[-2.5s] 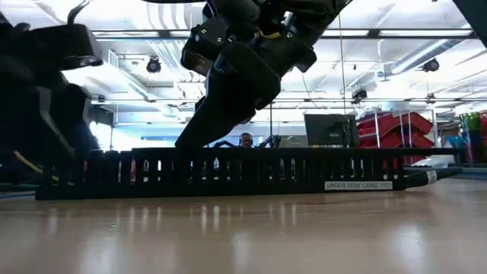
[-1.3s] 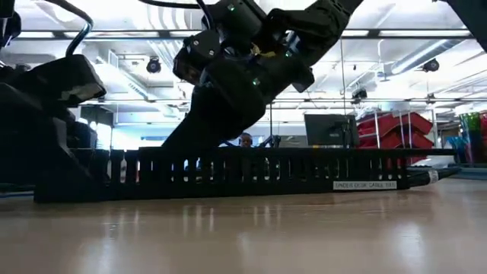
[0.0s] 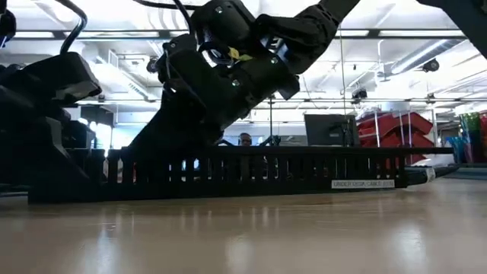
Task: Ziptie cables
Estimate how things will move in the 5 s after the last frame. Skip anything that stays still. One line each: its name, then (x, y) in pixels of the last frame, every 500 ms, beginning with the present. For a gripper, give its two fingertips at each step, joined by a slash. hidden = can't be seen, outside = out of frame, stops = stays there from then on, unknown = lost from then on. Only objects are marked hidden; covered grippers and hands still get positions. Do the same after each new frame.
black slotted cable tray: (218, 175) (222, 175) (224, 174) (221, 174) (223, 174) (233, 171) (244, 167) (255, 163) (266, 171) stops
long black tray lid: (288, 151) (287, 152) (286, 152) (282, 152) (285, 152) (284, 150) (281, 147) (278, 144) (285, 150) (275, 151) (273, 151)
bundle of cables: (201, 178) (203, 179) (203, 179) (200, 179) (203, 179) (213, 176) (224, 172) (235, 168) (244, 175) stops
left gripper: (100, 194)/(100, 177) (107, 194)/(106, 177) (110, 193)/(109, 177) (109, 193)/(108, 177) (109, 193)/(107, 177) (117, 186)/(116, 171) (127, 177)/(127, 164) (137, 168)/(138, 157) (130, 187)/(131, 174) (129, 193)/(131, 178) (130, 193)/(131, 178)
right gripper: (128, 161)/(129, 148) (136, 161)/(141, 149) (140, 161)/(146, 149) (138, 161)/(144, 149) (136, 161)/(141, 149) (134, 156)/(136, 144) (130, 151)/(131, 138) (127, 146)/(127, 133) (135, 159)/(136, 145) (136, 162)/(133, 148) (131, 160)/(123, 148)

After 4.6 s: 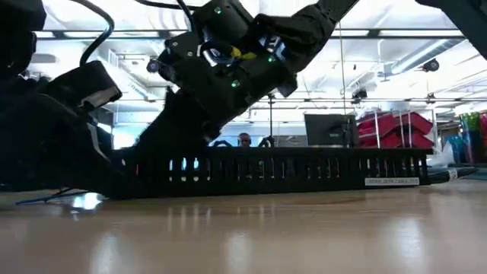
black slotted cable tray: (266, 173) (269, 173) (269, 173) (269, 173) (271, 174) (277, 174) stops
bundle of cables: (242, 177) (244, 177) (247, 178) (247, 178) (248, 178) (254, 178) stops
left gripper: (129, 193)/(131, 178) (130, 193)/(132, 178) (125, 194)/(131, 177) (118, 168)/(123, 158) (111, 154)/(117, 149) (109, 191)/(118, 176) (116, 193)/(124, 182) (135, 197)/(136, 183) (141, 196)/(142, 182) (140, 196)/(141, 182) (136, 197)/(138, 182)
right gripper: (135, 161)/(132, 148) (129, 160)/(121, 148) (142, 141)/(130, 124) (256, 131)/(238, 122) (357, 123)/(337, 121) (405, 121)/(397, 119) (421, 134)/(414, 131) (419, 141)/(412, 138) (427, 148)/(420, 145) (432, 158)/(424, 155) (419, 155)/(404, 153)

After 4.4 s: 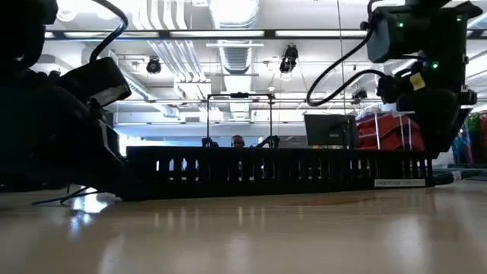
left gripper: (141, 196)/(142, 182) (137, 197)/(139, 182) (133, 197)/(136, 182) stops
right gripper: (435, 159)/(428, 155) (422, 156)/(408, 154) (409, 153)/(387, 152) (400, 151)/(373, 152) (408, 158)/(382, 156) (416, 165)/(391, 161) (421, 167)/(396, 163) (426, 168)/(401, 163) (425, 168)/(400, 162) (421, 167)/(396, 162) (417, 166)/(392, 161)

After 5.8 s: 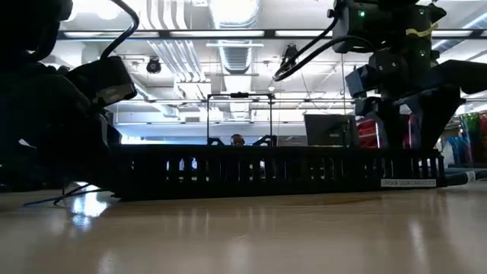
left gripper: (139, 196)/(142, 182) (137, 196)/(141, 182) (136, 196)/(140, 182) (139, 196)/(142, 181) (140, 196)/(143, 181) (140, 196)/(142, 181) (141, 196)/(143, 181) (142, 196)/(144, 181) (141, 196)/(143, 181) (134, 196)/(138, 181) (126, 197)/(134, 182)
right gripper: (419, 167)/(395, 162) (422, 166)/(396, 161) (425, 165)/(396, 161) (427, 162)/(399, 158) (428, 162)/(399, 157) (428, 161)/(399, 157) (430, 161)/(401, 157) (433, 162)/(404, 158) (440, 161)/(413, 157) (445, 154)/(415, 153) (437, 151)/(400, 150)

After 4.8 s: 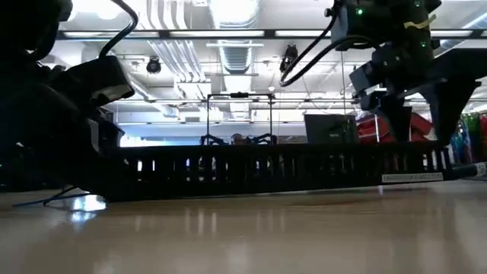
long black tray lid: (275, 149) (275, 151) (275, 152) (277, 152) (278, 152) (275, 152) (274, 153) (263, 153) (263, 153) (268, 153) (272, 152)
left gripper: (126, 197)/(134, 182) (126, 197)/(134, 182) (126, 197)/(135, 183) (128, 197)/(136, 183) (130, 197)/(138, 182) (129, 197)/(137, 183) (126, 197)/(135, 183) (100, 196)/(114, 171) (104, 125)/(113, 123) (209, 140)/(212, 136) (315, 155)/(312, 149)
right gripper: (442, 148)/(403, 147) (430, 156)/(395, 154) (419, 165)/(388, 161) (424, 165)/(394, 160) (445, 164)/(413, 160) (466, 169)/(428, 165) (454, 167)/(418, 162) (446, 167)/(414, 162) (442, 146)/(407, 151) (421, 134)/(395, 137) (399, 123)/(383, 122)

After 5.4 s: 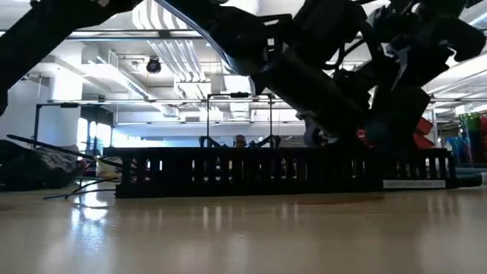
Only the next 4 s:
black slotted cable tray: (286, 173) (253, 172) (156, 170) (148, 174) stops
long black tray lid: (275, 152) (243, 152) (145, 150) (136, 152) stops
bundle of cables: (263, 178) (231, 178) (132, 175) (123, 179) stops
left gripper: (399, 167)/(391, 160) (363, 167)/(356, 160) (278, 164)/(270, 158) (272, 168)/(265, 161) (274, 168)/(267, 161) (282, 165)/(274, 159) (294, 160)/(285, 155) (310, 142)/(296, 148) (307, 138)/(293, 142)
right gripper: (382, 113)/(374, 111) (374, 114)/(367, 111) (360, 127)/(355, 123) (334, 157)/(331, 151) (320, 184)/(323, 170) (312, 185)/(318, 172) (307, 186)/(314, 174) stops

